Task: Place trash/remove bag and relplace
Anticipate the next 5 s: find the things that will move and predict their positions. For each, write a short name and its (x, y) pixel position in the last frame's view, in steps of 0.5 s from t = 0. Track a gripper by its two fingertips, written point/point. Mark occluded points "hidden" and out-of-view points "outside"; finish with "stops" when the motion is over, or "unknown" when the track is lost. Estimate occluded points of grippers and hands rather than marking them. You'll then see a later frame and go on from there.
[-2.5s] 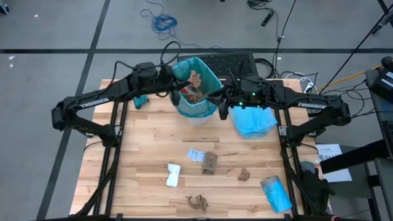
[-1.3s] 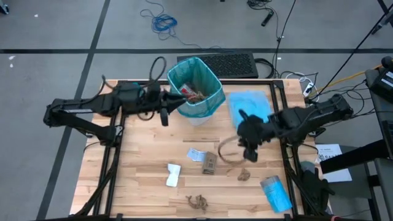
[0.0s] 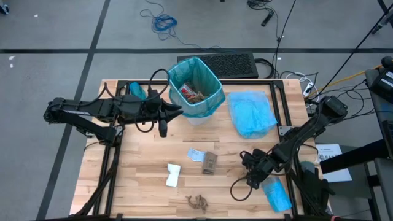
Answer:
small brown paper wad: hidden hidden (237, 169) (222, 118) (202, 92) (195, 83) (195, 87) (198, 94) stops
robot's left gripper: (182, 109)/(184, 112) (182, 109)/(184, 112) (182, 108)/(184, 112) (183, 108)/(184, 112) (183, 108)/(184, 112) (183, 108)/(184, 112) (182, 108)/(183, 112) (178, 118)/(180, 121) (176, 145)/(177, 148) (171, 162)/(174, 166) (172, 167)/(177, 169)
robot's right gripper: (244, 177)/(246, 169) (243, 177)/(246, 171) (235, 166)/(235, 166) (220, 115)/(220, 115) (202, 87)/(202, 87) (196, 81)/(197, 80) (195, 82)/(197, 79) (199, 93)/(199, 89) (214, 98)/(216, 93) (219, 100)/(220, 95) (220, 104)/(221, 99)

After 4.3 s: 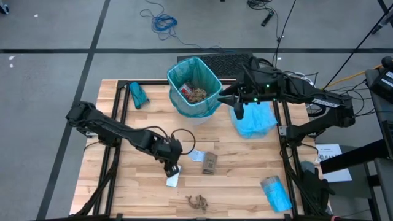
robot's left gripper: (175, 161)/(176, 165) (172, 167)/(177, 170) (170, 165)/(175, 168) (166, 159)/(171, 163) (165, 164)/(170, 166) (168, 167)/(173, 169) (174, 167)/(176, 168) (176, 168)/(176, 168) (174, 167)/(177, 168) (178, 168)/(181, 170) (180, 171)/(183, 172)

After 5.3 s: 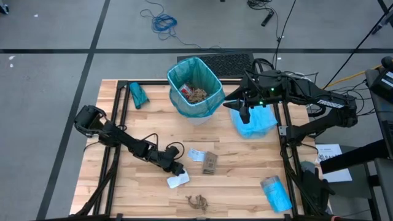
white paper scrap: (178, 179) (178, 178) (184, 173) (190, 162) (191, 119) (192, 76) (191, 78) (191, 83) (191, 88) stops
robot's left gripper: (181, 172)/(184, 174) (181, 175)/(183, 176) (186, 178)/(186, 178) (191, 155)/(191, 155) (187, 90)/(187, 90) (191, 68)/(191, 68) (190, 71)/(192, 74) (176, 81)/(177, 85) (174, 91)/(175, 96) stops
robot's right gripper: (223, 104)/(224, 99) (223, 104)/(224, 99) (223, 104)/(224, 99) (223, 104)/(224, 99) (222, 101)/(223, 97) (218, 98)/(220, 94) (215, 108)/(217, 105) (213, 136)/(214, 132) (213, 157)/(215, 152) (213, 153)/(215, 147) (210, 158)/(213, 153)

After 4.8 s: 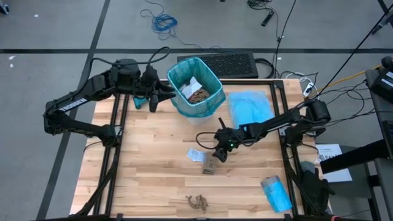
small cardboard box: (209, 163) (209, 163) (204, 159) (201, 125) (198, 85) (198, 85) (198, 88) stops
robot's left gripper: (175, 91)/(176, 96) (175, 91)/(176, 96) (175, 91)/(176, 96) (175, 91)/(176, 96) (177, 91)/(178, 96) (181, 97)/(182, 102) (181, 97)/(182, 102) (181, 98)/(181, 103) (183, 107)/(184, 112) (189, 119)/(190, 124) (190, 126)/(190, 131)
robot's right gripper: (212, 155)/(215, 150) (211, 161)/(214, 156) (210, 158)/(210, 158) (208, 125)/(208, 125) (206, 77)/(206, 77) (200, 80)/(201, 79) (199, 81)/(201, 79) (198, 83)/(200, 81) (202, 85)/(203, 82) (207, 81)/(209, 79) (210, 88)/(211, 85)

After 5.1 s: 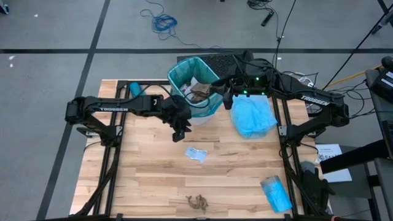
robot's left gripper: (190, 128)/(191, 132) (192, 137)/(193, 142) (193, 137)/(193, 142) (190, 143)/(190, 148) (193, 138)/(193, 142) (184, 114)/(185, 118) (183, 116)/(184, 121) (183, 117)/(184, 122) (183, 118)/(184, 123) stops
robot's right gripper: (210, 87)/(212, 84) (211, 91)/(212, 88) (210, 95)/(211, 92) (211, 108)/(212, 105) (210, 135)/(211, 132) (209, 158)/(209, 155) (206, 184)/(205, 181) (202, 195)/(200, 189) (203, 199)/(199, 191) (201, 200)/(197, 192) (199, 203)/(195, 195)

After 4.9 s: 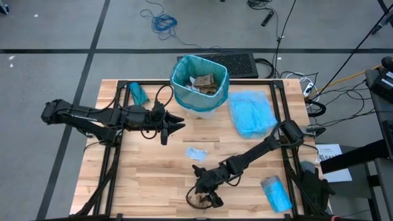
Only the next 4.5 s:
twisted brown paper: (197, 203) (196, 203) (183, 175) (195, 102) (199, 73) (198, 74) (201, 80) (203, 83) stops
robot's left gripper: (184, 121)/(185, 126) (184, 121)/(185, 126) (181, 120)/(182, 125) (175, 111)/(176, 115) (179, 105)/(180, 110) (179, 104)/(180, 109) (180, 113)/(181, 118) (184, 127)/(184, 131) (186, 140)/(186, 145) (189, 147)/(188, 152)
robot's right gripper: (199, 202)/(195, 194) (195, 197)/(195, 197) (188, 166)/(188, 166) (201, 95)/(201, 95) (204, 72)/(204, 72) (201, 71)/(202, 70) (201, 72)/(203, 69) (208, 86)/(209, 83) (208, 96)/(208, 92) (211, 95)/(211, 91)

